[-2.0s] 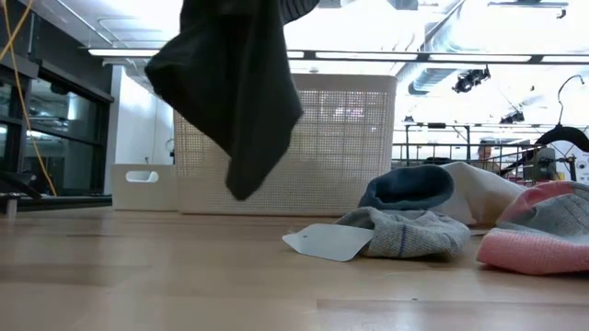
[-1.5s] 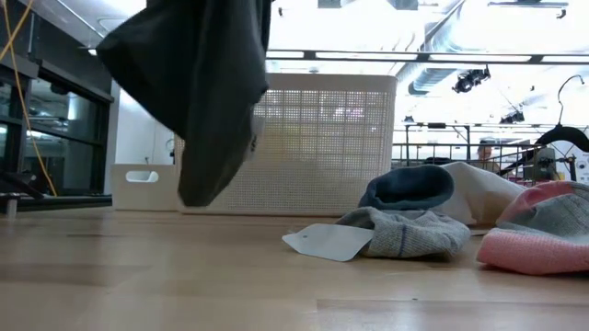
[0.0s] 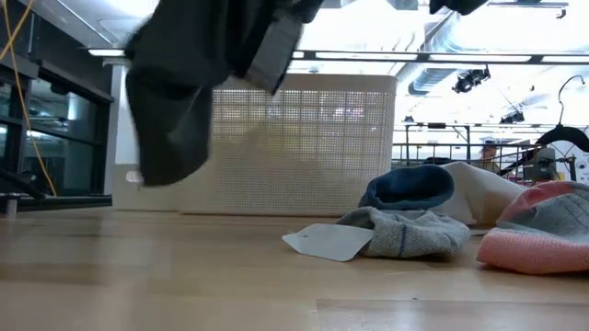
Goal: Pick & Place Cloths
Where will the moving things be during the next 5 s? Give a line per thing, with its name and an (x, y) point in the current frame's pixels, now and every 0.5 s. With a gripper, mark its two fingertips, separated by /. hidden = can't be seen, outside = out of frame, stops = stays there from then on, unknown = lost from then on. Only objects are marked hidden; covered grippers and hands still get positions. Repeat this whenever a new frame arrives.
black underwear: (202, 63) (198, 53) (181, 52) (213, 52) (285, 53) (357, 53) (425, 51) (454, 56) (457, 65) (459, 74) (459, 96)
robot's right gripper: outside outside outside outside outside outside outside (455, 33)/(456, 34) (453, 45)/(454, 45) (457, 38)/(458, 38) (447, 74)/(448, 74)

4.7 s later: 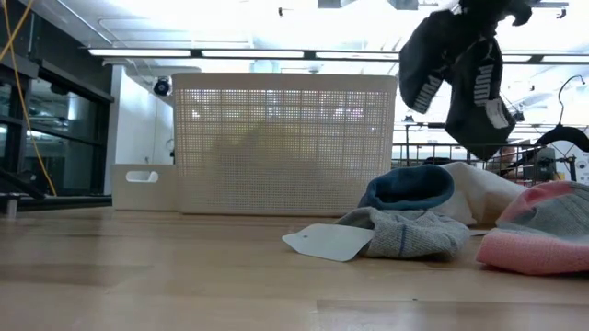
black underwear: (460, 78) (459, 107) (458, 137) (456, 163) (456, 175) (456, 179) stops
robot's right gripper: (451, 57)/(452, 56) (447, 91)/(447, 90) (453, 133)/(452, 132) (452, 156)/(452, 155) (446, 174)/(446, 174) (447, 177)/(447, 175) (441, 171)/(445, 163) (425, 130)/(435, 131) (434, 85)/(439, 100) (446, 98)/(443, 115) (455, 150)/(450, 145)

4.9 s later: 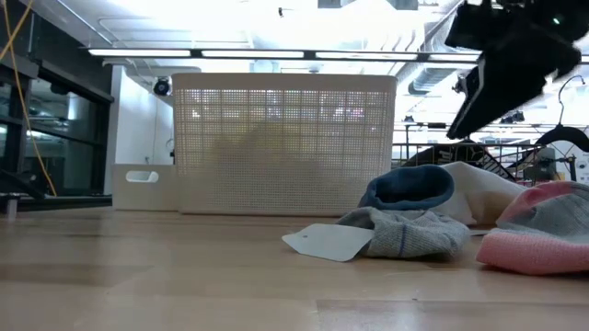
white cloth: (469, 197) (469, 197) (471, 195) (461, 167) (432, 64) hidden hidden hidden hidden (453, 12) (462, 26)
gray and blue sock: (405, 215) (405, 215) (405, 215) (397, 217) (388, 219) stops
robot's right gripper: (453, 139)/(448, 139) (465, 165)/(459, 155) (462, 182)/(459, 173) (442, 128)/(442, 128) outside outside outside outside outside outside outside

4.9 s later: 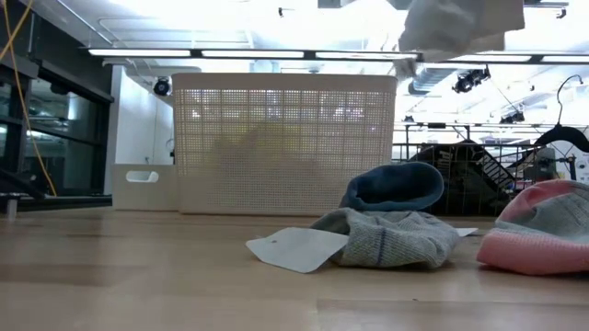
white cloth: (462, 18) (460, 56) (459, 92) (459, 118) (458, 144) (458, 158) (458, 165) (458, 170) (459, 171) stops
robot's right gripper: outside outside (461, 58)/(461, 58) (454, 92)/(454, 92) (443, 127)/(443, 127) (441, 161)/(441, 161) (437, 172)/(437, 172) (433, 173)/(434, 173) (425, 175)/(437, 173) (420, 150)/(432, 150) (414, 104)/(426, 110)

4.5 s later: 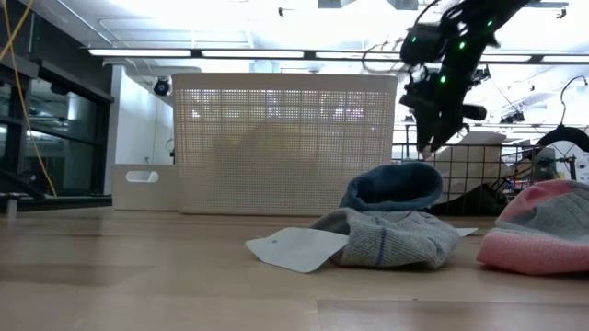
robot's left gripper: outside outside outside outside outside outside outside outside (138, 3)/outside stops
robot's right gripper: (420, 150)/(432, 150) (414, 104)/(426, 110) (432, 81)/(442, 96) (483, 67)/(495, 88) (545, 126)/(562, 140) (543, 115)/(563, 138) (561, 155)/outside outside (556, 167)/(585, 177) (533, 196)/(562, 204) (535, 199)/(544, 201)

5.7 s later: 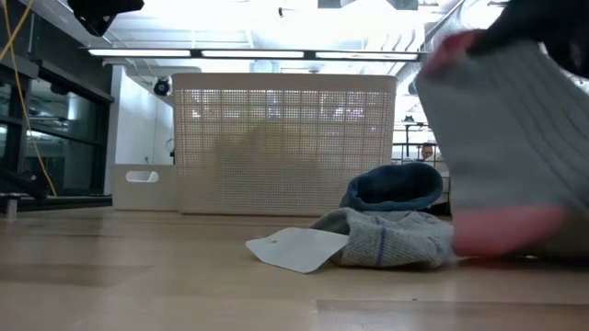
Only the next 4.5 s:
gray and pink sock: (512, 149) (458, 93) (403, 66) (364, 75) (347, 74) (338, 74) (327, 75) (316, 80) (314, 93) (311, 106)
robot's left gripper: (141, 3)/outside outside outside outside outside outside outside outside outside/(279, 9) outside/(280, 7)
robot's right gripper: (468, 54)/(468, 54) outside outside outside outside outside outside outside outside outside

